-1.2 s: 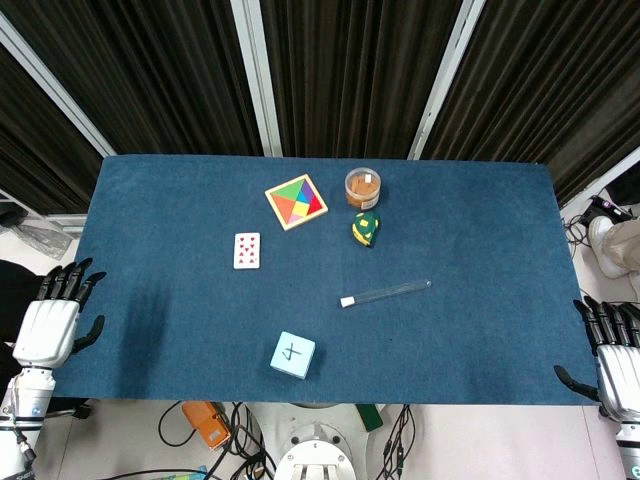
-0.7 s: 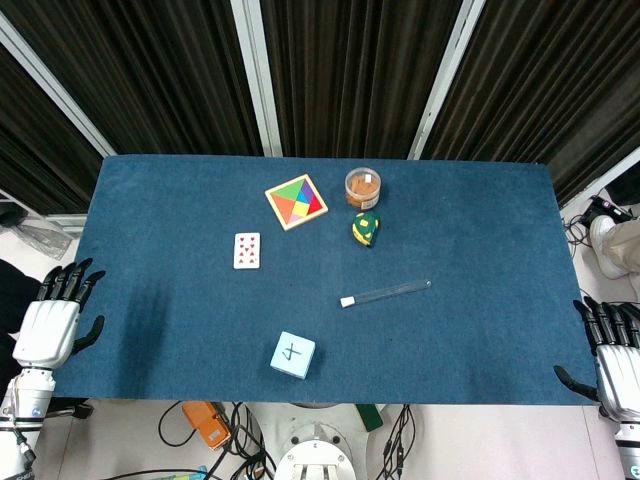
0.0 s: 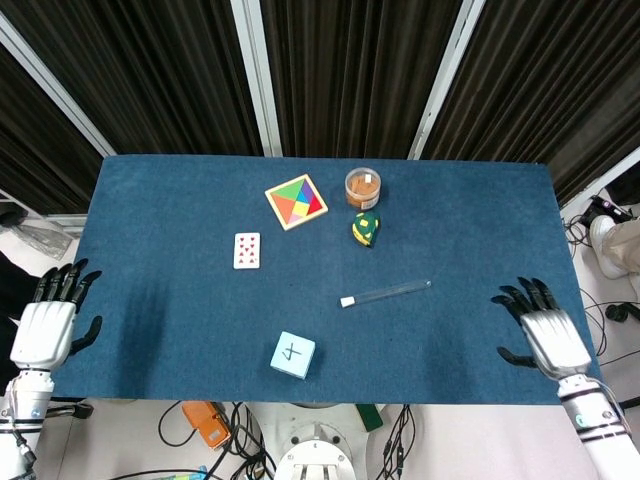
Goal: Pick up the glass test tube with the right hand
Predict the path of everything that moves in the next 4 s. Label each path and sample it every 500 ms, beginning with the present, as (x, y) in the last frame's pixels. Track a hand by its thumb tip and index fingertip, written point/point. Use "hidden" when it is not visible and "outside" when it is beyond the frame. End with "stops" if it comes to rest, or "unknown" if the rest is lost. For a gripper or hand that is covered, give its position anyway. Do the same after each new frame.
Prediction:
glass test tube with white cap: (386, 293) (386, 293) (386, 293) (386, 293) (385, 291) (384, 290) (382, 288) (374, 278) (367, 265)
right robot hand: (498, 349)/(492, 299) (418, 311)/(407, 279) (383, 301)/(372, 275) (378, 304)/(369, 283) (376, 302)/(368, 287) (372, 300)/(365, 287) (366, 298)/(361, 287) (356, 289)/(351, 278) (347, 276)/(343, 265)

